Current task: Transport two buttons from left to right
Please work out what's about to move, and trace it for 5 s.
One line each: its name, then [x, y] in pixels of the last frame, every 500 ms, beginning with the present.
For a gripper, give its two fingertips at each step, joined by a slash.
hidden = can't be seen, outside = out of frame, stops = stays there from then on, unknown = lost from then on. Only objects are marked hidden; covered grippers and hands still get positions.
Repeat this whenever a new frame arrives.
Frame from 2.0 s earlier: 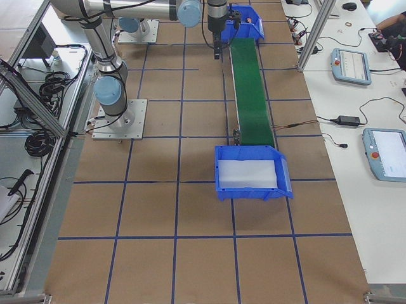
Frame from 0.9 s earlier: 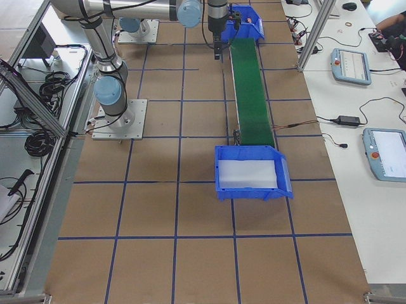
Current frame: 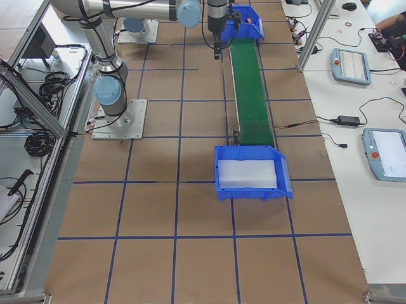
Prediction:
robot's left gripper: [228, 1]/[230, 8] [232, 9]/[233, 17] [230, 16]/[232, 23] [229, 20]/[230, 24] [234, 14]/[234, 17] [232, 9]/[233, 12] [231, 17]/[232, 20] [237, 27]/[238, 30] [242, 30]/[243, 33] [241, 34]/[242, 37] [238, 37]/[239, 40]

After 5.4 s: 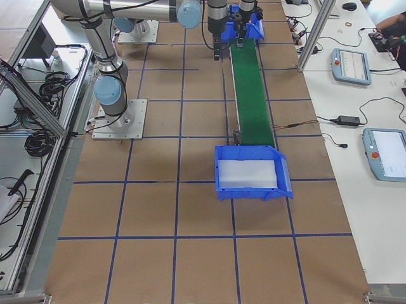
red push button: [240, 42] [241, 42] [241, 43] [241, 44] [242, 46] [242, 47] [242, 49] [242, 50] [242, 51] [243, 53] [243, 55]
robot's left gripper: [238, 36]/[239, 40] [239, 29]/[241, 37] [234, 16]/[237, 24] [227, 2]/[230, 10] [228, 0]/[230, 8] [235, 9]/[236, 16] [238, 15]/[239, 22] [240, 15]/[243, 23] [241, 15]/[245, 22] [241, 17]/[246, 25] [239, 18]/[244, 26]

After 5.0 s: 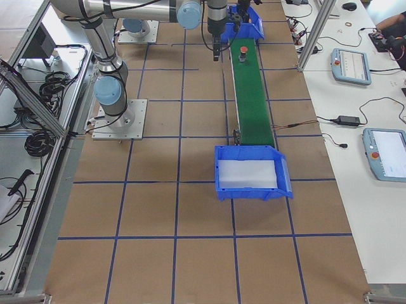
red push button: [243, 54] [243, 56] [244, 57] [244, 59] [244, 61] [244, 62] [245, 64] [245, 65] [245, 67] [245, 68] [245, 70]
robot's left gripper: [239, 18]/[244, 26] [238, 18]/[243, 26] [240, 20]/[245, 27] [241, 20]/[245, 25] [241, 20]/[244, 23] [241, 18]/[246, 25] [240, 20]/[245, 27] [241, 23]/[243, 26] [237, 16]/[239, 20] [231, 10]/[233, 14] [228, 14]/[229, 17]

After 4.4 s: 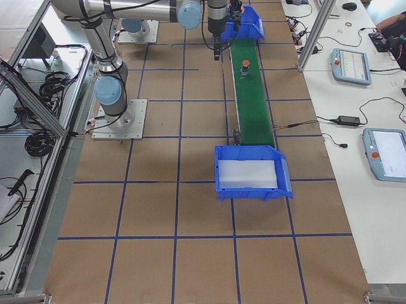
red push button: [245, 68] [245, 70] [246, 71] [246, 73] [246, 75] [246, 76] [246, 77] [247, 78] [246, 82] [246, 92] [245, 116]
robot's left gripper: [232, 11]/[234, 14] [228, 12]/[229, 16] [231, 23]/[231, 27] [238, 33]/[236, 36] [241, 38]/[239, 41] [238, 39]/[236, 43] [238, 39]/[236, 43] [239, 29]/[234, 37] [224, 1]/[220, 9] outside outside
robot's right gripper: [216, 47]/[217, 59] [216, 47]/[216, 59] [217, 47]/[218, 59] [235, 47]/[236, 60] [243, 58]/[244, 71] [249, 66]/[250, 78] [249, 67]/[251, 80] [246, 71]/[246, 79] [247, 70]/[247, 76] [245, 81]/[245, 88] [248, 120]/[250, 128]

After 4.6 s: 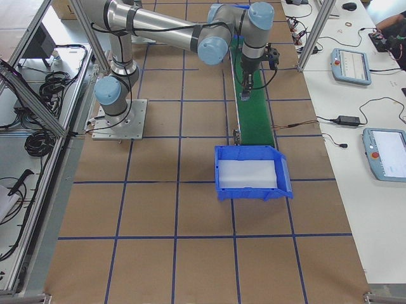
red push button: [246, 93] [245, 119] [245, 144] [245, 170] [245, 174] stops
yellow push button: hidden hidden hidden [244, 52] [244, 53] [244, 54] [244, 56] [245, 57] [245, 58] stops
robot's right gripper: [245, 84]/[245, 91] [249, 124]/[251, 132] [254, 158]/[256, 167] [247, 167]/[250, 176] [245, 166]/[248, 176] [247, 157]/[252, 176] [248, 125]/[254, 143] [242, 82]/[244, 99] [234, 50]/[236, 64] [230, 43]/[231, 55] [229, 42]/[230, 55]

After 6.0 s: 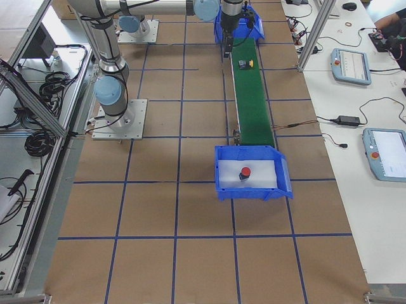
yellow push button: [246, 64] [246, 66] [247, 68] [247, 69] [247, 71] [247, 73] [247, 74] [248, 76] [248, 78] stops
robot's right gripper: [224, 44]/[226, 57] [224, 45]/[226, 57] [230, 46]/[232, 59] [233, 48]/[235, 60] [232, 48]/[234, 60] [230, 48]/[232, 61] [228, 49]/[230, 61] [229, 50]/[230, 62] [238, 55]/[240, 68] [242, 59]/[244, 71] [246, 70]/[248, 81]

